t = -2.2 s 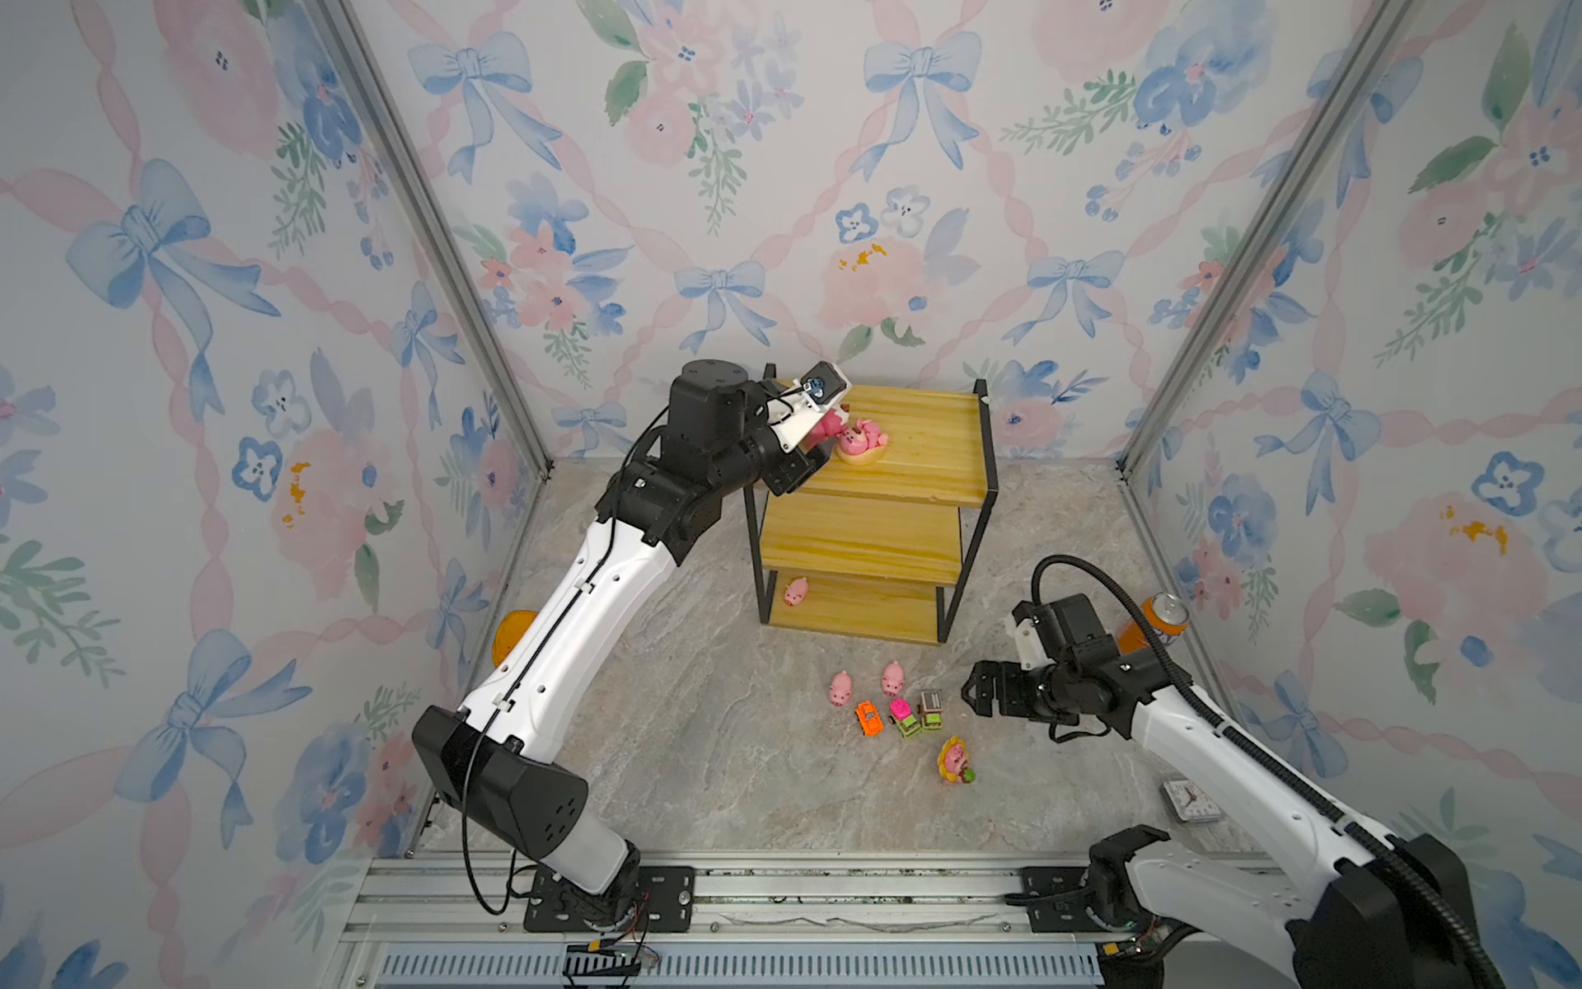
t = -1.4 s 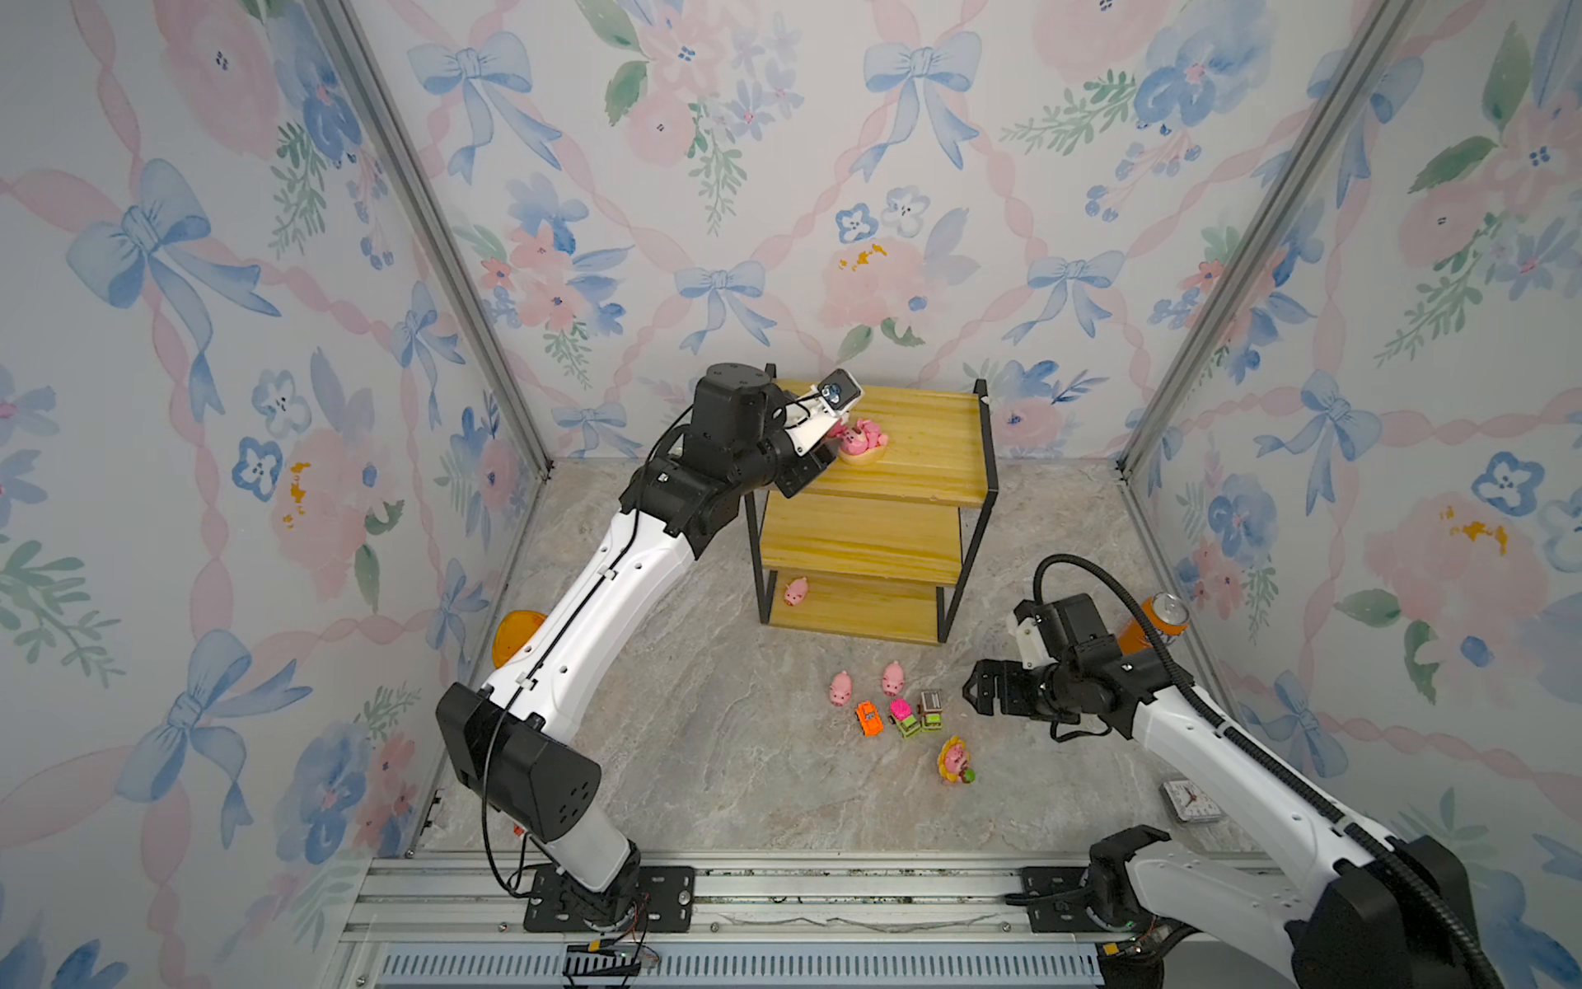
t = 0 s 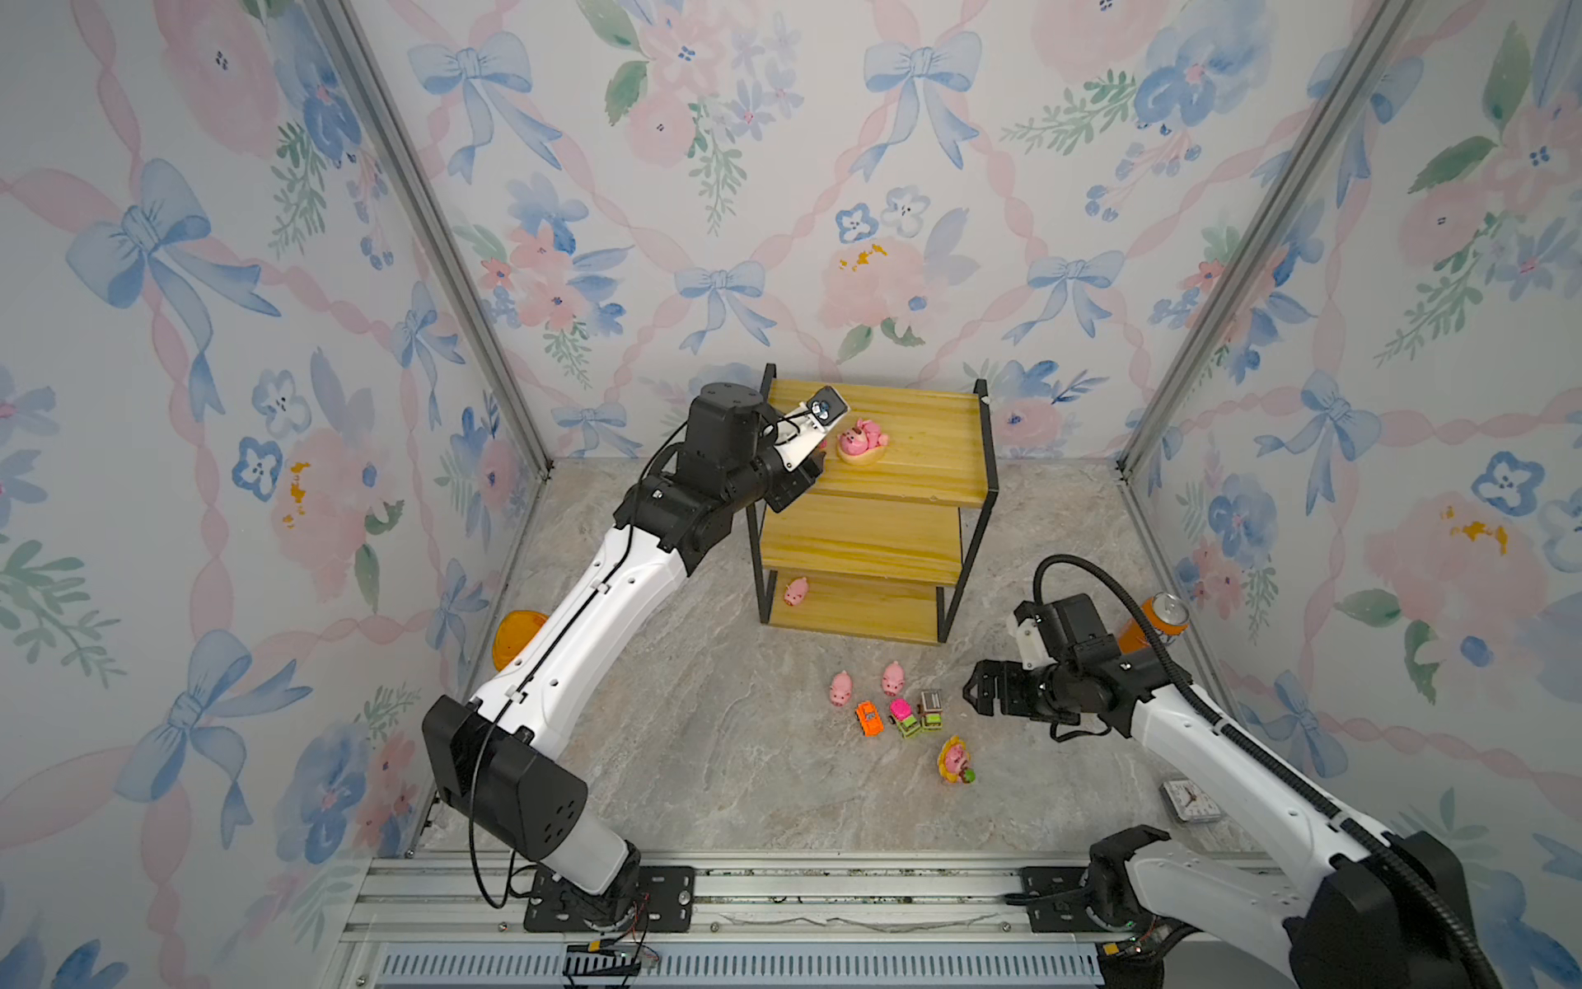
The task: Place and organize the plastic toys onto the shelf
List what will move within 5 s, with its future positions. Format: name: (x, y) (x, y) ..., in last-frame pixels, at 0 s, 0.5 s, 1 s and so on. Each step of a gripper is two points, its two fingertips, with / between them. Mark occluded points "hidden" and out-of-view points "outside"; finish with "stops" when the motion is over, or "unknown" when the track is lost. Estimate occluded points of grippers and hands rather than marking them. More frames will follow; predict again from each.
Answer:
robot's left gripper: (799, 426)/(822, 456) (795, 432)/(819, 461) (789, 437)/(816, 467) (772, 432)/(809, 467) (773, 413)/(819, 445) (776, 400)/(826, 430) (784, 406)/(827, 431) stops

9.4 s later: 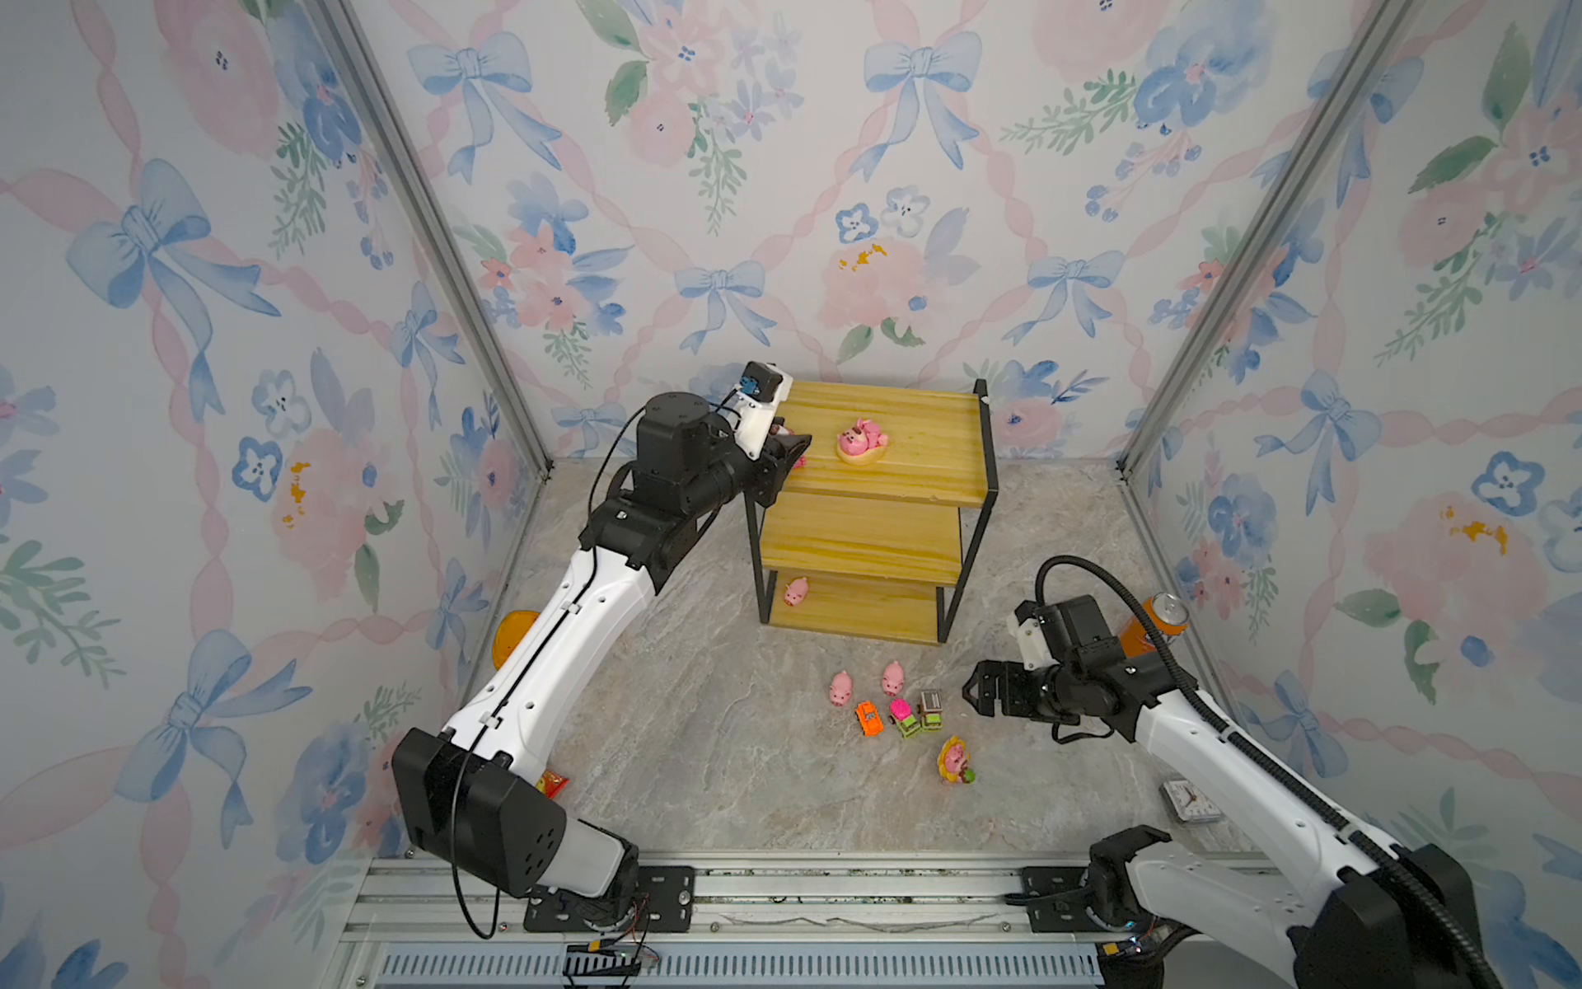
robot's left gripper: (785, 425)/(805, 438) (802, 420)/(820, 436) (807, 425)/(824, 443) (796, 419)/(812, 437) (800, 418)/(815, 436) (799, 416)/(812, 434) (798, 416)/(812, 434) (791, 408)/(815, 440) (782, 405)/(812, 442) (760, 390)/(799, 426) (778, 410)/(818, 440)

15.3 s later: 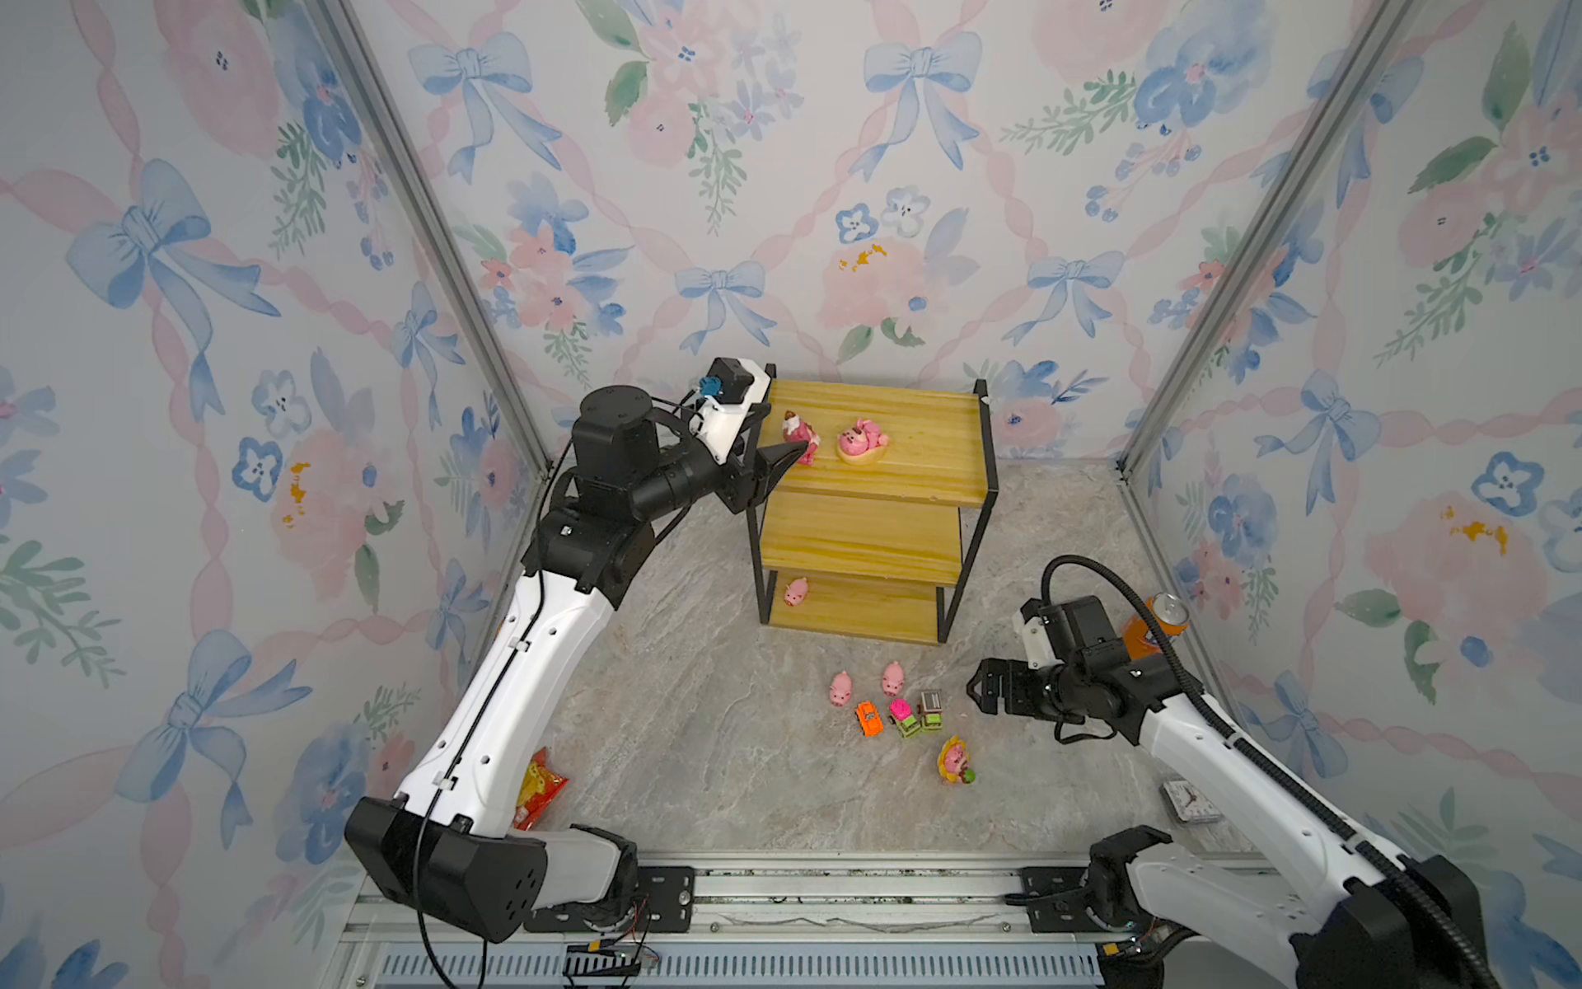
robot's left gripper: (772, 410)/(805, 444) (830, 554)/(859, 595) (836, 651)/(866, 685) (845, 665)/(872, 700) (842, 673)/(868, 708) stops
robot's right gripper: (969, 688)/(1028, 696) (974, 692)/(1034, 703) (965, 714)/(1027, 723) (941, 741)/(996, 737) (930, 751)/(973, 743) (931, 755)/(969, 747) (939, 758)/(972, 753) (945, 765)/(969, 757) stops

